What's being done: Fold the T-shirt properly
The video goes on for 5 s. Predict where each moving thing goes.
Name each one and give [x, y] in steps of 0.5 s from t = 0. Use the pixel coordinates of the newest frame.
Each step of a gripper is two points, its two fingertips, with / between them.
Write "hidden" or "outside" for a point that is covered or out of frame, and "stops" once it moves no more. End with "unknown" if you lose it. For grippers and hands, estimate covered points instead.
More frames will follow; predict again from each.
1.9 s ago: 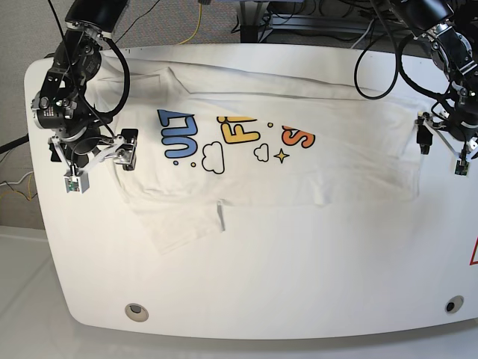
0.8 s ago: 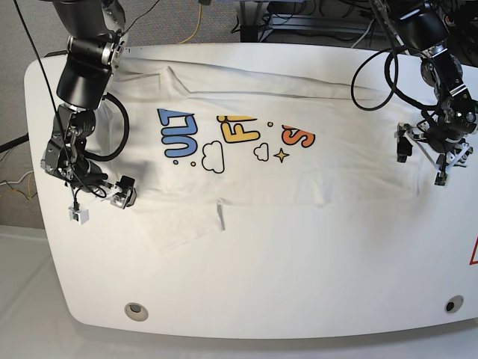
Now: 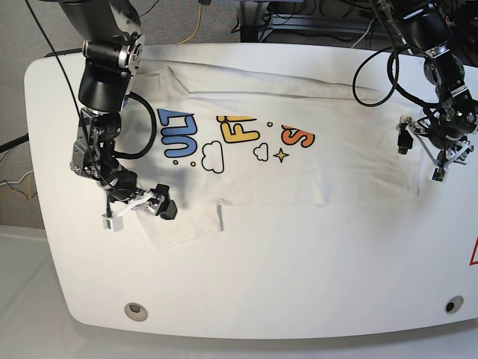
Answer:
white printed T-shirt: [246, 142] [245, 140] [245, 140] [245, 140] [246, 138] [246, 138] [248, 137] [247, 137] [236, 138] [231, 139] [237, 142]
robot's left gripper: [435, 165]/[402, 155] [432, 167]/[399, 158] [433, 165]/[400, 156] [433, 162]/[399, 153] [431, 158]/[398, 150] [431, 160]/[398, 152] [429, 155]/[397, 146] [427, 152]/[395, 144] [410, 161]/[378, 148] [395, 168]/[362, 154] [403, 168]/[371, 155]
robot's right gripper: [169, 212]/[142, 202] [157, 200]/[149, 197] [154, 201]/[153, 201] [152, 206]/[151, 206] [172, 171]/[170, 171] [165, 177]/[164, 177] [193, 160]/[192, 160] [198, 160]/[197, 160] [165, 174]/[161, 176] [188, 172]/[186, 173] [177, 165]/[163, 168]

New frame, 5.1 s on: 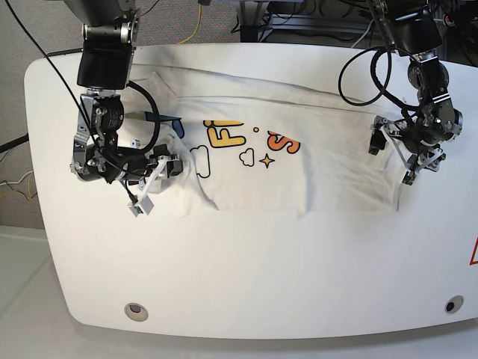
robot's left gripper: [404, 169]/[372, 155] [400, 168]/[368, 154] [396, 173]/[365, 161] [397, 172]/[366, 159] [399, 170]/[368, 156] [389, 176]/[358, 160] [389, 175]/[358, 160] [399, 192]/[366, 174] [414, 211]/[381, 193] [425, 221]/[393, 209] [425, 220]/[394, 213]
robot's right gripper: [178, 170]/[165, 171] [164, 184]/[146, 187] [185, 141]/[166, 147] [178, 162]/[155, 168] [114, 169]/[96, 166] [166, 161]/[148, 159] [160, 172]/[142, 171] stops

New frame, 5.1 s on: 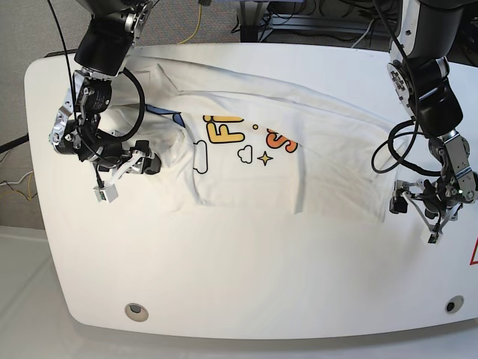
robot's left gripper: [424, 218]/[393, 213] [414, 210]/[385, 206] [403, 210]/[374, 208] [394, 211]/[365, 210] [384, 211]/[356, 211] [375, 211]/[347, 211] [362, 205]/[357, 205] [361, 205]/[358, 205] stops
robot's right gripper: [156, 171]/[139, 169] [156, 171]/[139, 169] [156, 170]/[138, 169] [155, 169]/[137, 167] [153, 169]/[135, 168] [153, 169]/[135, 168] [153, 169]/[135, 168] [144, 170]/[126, 168] [135, 164]/[104, 161] [145, 157]/[116, 152] [165, 155]/[135, 150]

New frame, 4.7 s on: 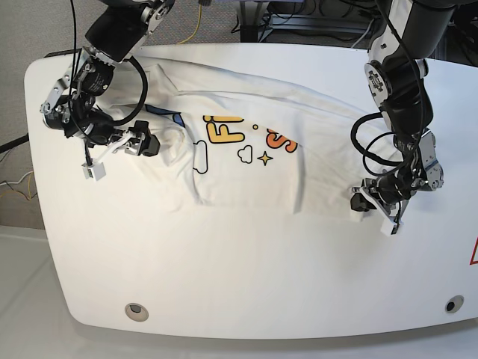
white printed T-shirt: [235, 138] [235, 138] [235, 139] [236, 139] [237, 139] [236, 138] [233, 144] [238, 153] [241, 155] [244, 157] [243, 161]
robot's left gripper: [358, 204]/[355, 204] [358, 204]/[355, 204] [357, 203]/[354, 203] [360, 200]/[357, 200] [360, 200]/[357, 200] [360, 200]/[357, 200] [360, 200]/[357, 200] [381, 197]/[378, 196] [393, 197]/[390, 196] [399, 202]/[395, 201] [407, 212]/[403, 211]
robot's right gripper: [154, 153]/[125, 148] [172, 155]/[142, 152] [182, 158]/[152, 156] [191, 164]/[163, 161] [199, 162]/[174, 160] [179, 157]/[174, 157] [172, 172]/[167, 172] [175, 182]/[170, 182] [186, 185]/[181, 185] [179, 188]/[174, 189] [172, 192]/[168, 192]

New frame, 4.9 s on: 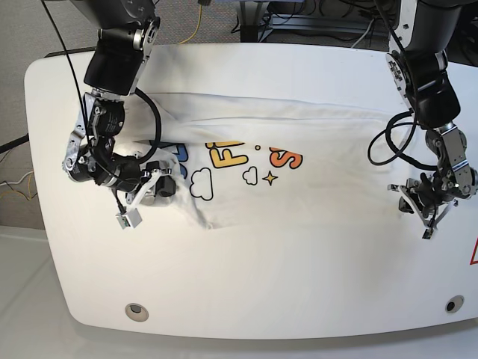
robot's left gripper: [405, 212]/[402, 211] [408, 218]/[404, 217] [411, 217]/[408, 216] [422, 214]/[394, 208] [417, 215]/[388, 212] [400, 207]/[375, 208] [395, 208]/[370, 210] [373, 213]/[349, 213] [363, 208]/[357, 208] [372, 206]/[366, 206] [372, 206]/[366, 206]
robot's right gripper: [173, 192]/[168, 193] [169, 192]/[164, 192] [167, 197]/[162, 197] [168, 195]/[163, 195] [169, 189]/[164, 190] [168, 189]/[163, 190] [168, 189]/[163, 190] [168, 189]/[163, 190] [176, 188]/[154, 192] [182, 193]/[147, 198] [191, 192]/[155, 198]

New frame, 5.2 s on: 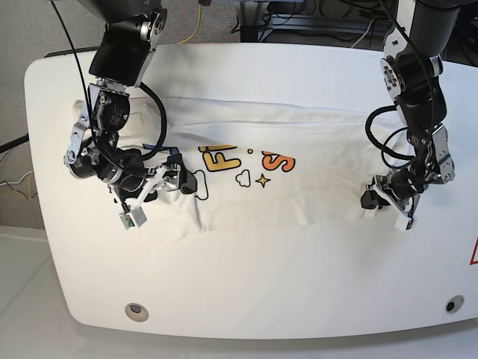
robot's left gripper: [372, 206]/[366, 206] [373, 206]/[368, 206] [374, 206]/[369, 206] [375, 204]/[369, 204] [378, 203]/[373, 203] [380, 203]/[375, 203] [380, 202]/[375, 202] [380, 201]/[375, 201] [381, 201]/[376, 201] [386, 201]/[380, 201] [401, 212]/[395, 211]
robot's right gripper: [193, 190]/[157, 196] [190, 190]/[155, 194] [193, 192]/[160, 194] [194, 208]/[161, 208] [203, 204]/[171, 206] [203, 207]/[171, 209] [187, 202]/[172, 204] [183, 195]/[182, 195] [181, 198]/[180, 198] [174, 201]/[174, 202] [167, 191]/[166, 191]

